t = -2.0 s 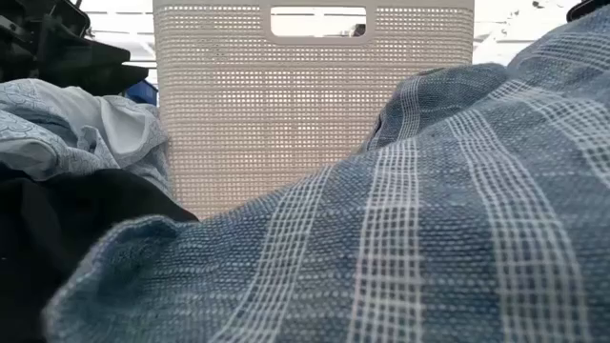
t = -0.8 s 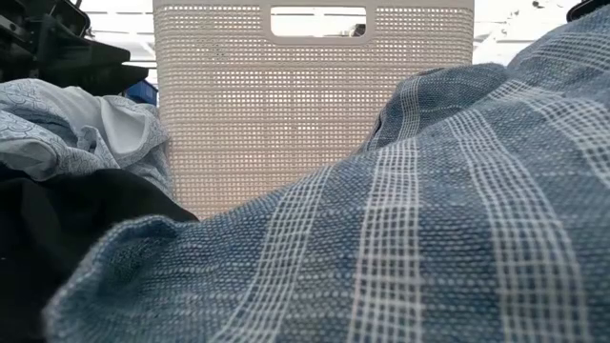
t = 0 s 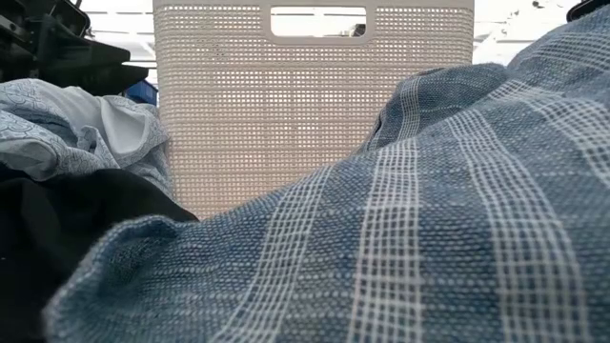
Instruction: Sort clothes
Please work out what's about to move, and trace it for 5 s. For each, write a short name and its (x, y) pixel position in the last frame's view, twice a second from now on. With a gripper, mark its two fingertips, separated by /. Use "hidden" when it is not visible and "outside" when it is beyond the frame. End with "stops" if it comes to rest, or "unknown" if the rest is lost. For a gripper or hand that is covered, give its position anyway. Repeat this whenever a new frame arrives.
robot's left gripper: (146, 74)/(126, 59) (146, 74)/(126, 59) (146, 74)/(126, 59) (146, 74)/(126, 59) (146, 74)/(126, 59) (146, 74)/(126, 59) (153, 77)/(140, 64) (154, 71)/(141, 50) (157, 75)/(146, 56) (151, 36)/(143, 18) (147, 35)/(150, 23)
robot's right gripper: (538, 64)/(529, 68) (538, 64)/(529, 68) (538, 64)/(529, 69) (538, 64)/(529, 69) (538, 64)/(529, 68) (538, 65)/(529, 69) (528, 66)/(519, 69) outside (482, 4)/(480, 9) (471, 14)/(469, 19) (488, 82)/(483, 85)

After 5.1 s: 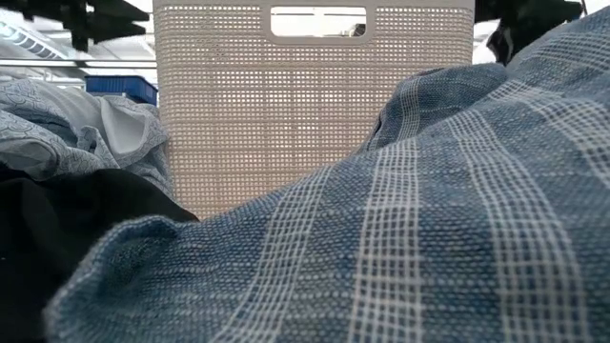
small white garment: hidden hidden hidden hidden hidden hidden hidden (301, 35) (307, 59) hidden hidden
robot's left gripper: (148, 29)/(151, 17) (159, 64)/(166, 57) (166, 67)/(173, 59) (165, 69)/(172, 61) (171, 79)/(178, 73) (186, 84)/(189, 77) (188, 94)/(193, 86) stops
robot's right gripper: (498, 93)/(489, 95) (492, 129)/(477, 128) (477, 136)/(476, 137) (477, 129)/(477, 129) (457, 84)/(457, 84) outside outside outside (301, 54)/(302, 54) (312, 53)/(315, 57) (388, 48)/(389, 55)

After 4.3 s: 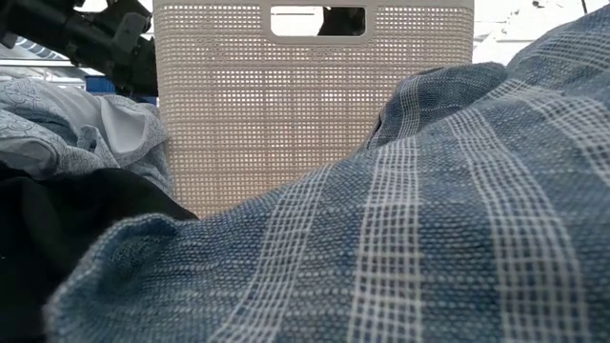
robot's left gripper: (188, 94)/(192, 87) (188, 94)/(192, 87) (188, 94)/(192, 87) (189, 93)/(193, 85) (188, 95)/(193, 85) (188, 97)/(193, 84) (188, 97)/(193, 85) (188, 97)/(193, 84) (188, 97)/(193, 84) (188, 97)/(192, 85) (180, 110)/(186, 101)
robot's right gripper: (307, 60)/(309, 62) (353, 47)/(354, 53) (430, 77)/(431, 81) (472, 144)/(477, 144) (428, 145)/(433, 146) (422, 177)/(423, 177) (416, 189)/(415, 187) (425, 157)/(425, 157) (427, 80)/(427, 80) outside outside

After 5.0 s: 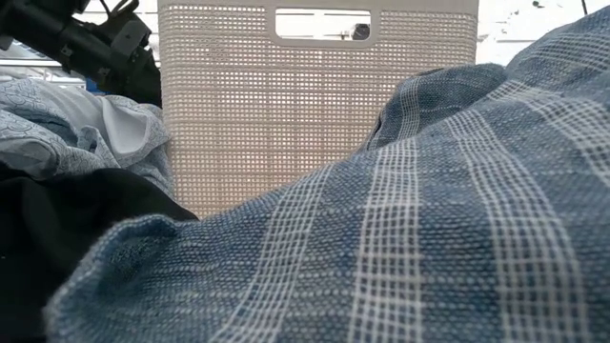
large white garment: hidden hidden hidden (315, 73) (318, 88) (324, 99) hidden hidden hidden hidden hidden
robot's left gripper: (180, 110)/(186, 101) (179, 112)/(185, 104) (179, 112)/(184, 104) (179, 112)/(184, 104) (179, 112)/(184, 104) (187, 96)/(192, 87) (190, 89)/(194, 79) (196, 72)/(199, 63) stops
robot's right gripper: outside outside outside outside (304, 29)/(304, 30) (317, 36)/(316, 51) (341, 53)/(336, 67) (345, 64)/(336, 66) (350, 53)/(344, 57) (416, 49)/(414, 55) (458, 133)/(467, 136)

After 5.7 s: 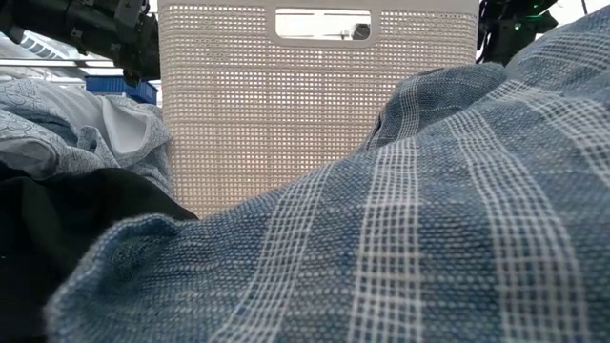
robot's right gripper: (461, 163)/(472, 164) (465, 163)/(465, 163) (423, 99)/(423, 99) outside outside outside outside outside outside (299, 20)/(299, 20) (327, 46)/(328, 52)

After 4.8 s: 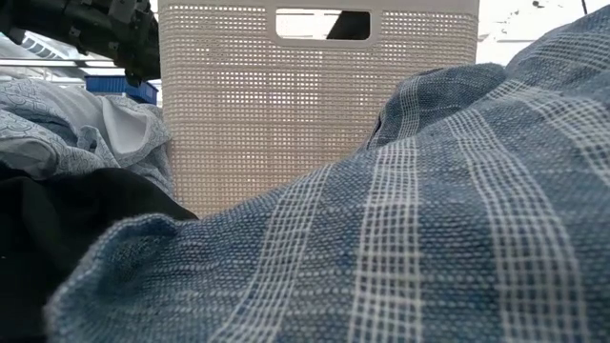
robot's right gripper: (324, 47)/(324, 48) (347, 39)/(349, 50) (421, 57)/(421, 66) (492, 141)/(492, 146) (470, 168)/(480, 176) (465, 182)/(476, 192) (464, 184)/(464, 184) stops

